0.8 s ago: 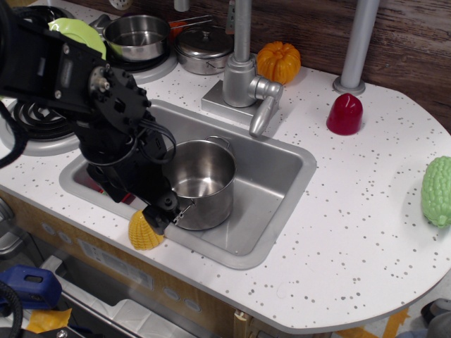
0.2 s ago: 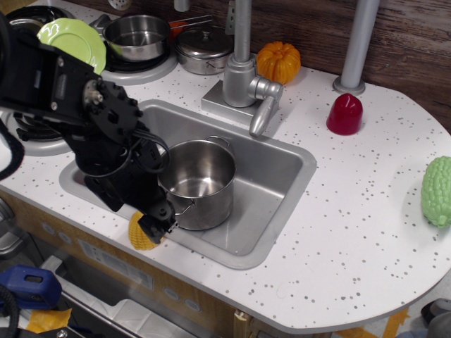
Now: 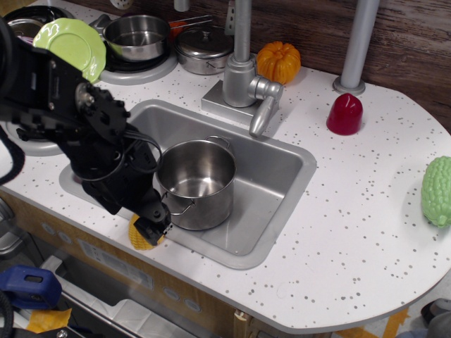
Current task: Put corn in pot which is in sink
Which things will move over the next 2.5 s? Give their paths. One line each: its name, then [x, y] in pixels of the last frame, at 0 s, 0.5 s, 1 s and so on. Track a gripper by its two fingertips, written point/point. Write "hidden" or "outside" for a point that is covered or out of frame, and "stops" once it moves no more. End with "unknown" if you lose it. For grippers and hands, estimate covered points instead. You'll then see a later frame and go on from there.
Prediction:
yellow toy corn: [146, 230] [144, 231] [134, 218] [154, 205] [175, 192] [191, 182]
black robot gripper: [151, 242]/[113, 213] [151, 249]/[117, 224] [143, 235]/[118, 216] [161, 215]/[139, 199] [178, 195]/[160, 182] [192, 179]/[177, 168]

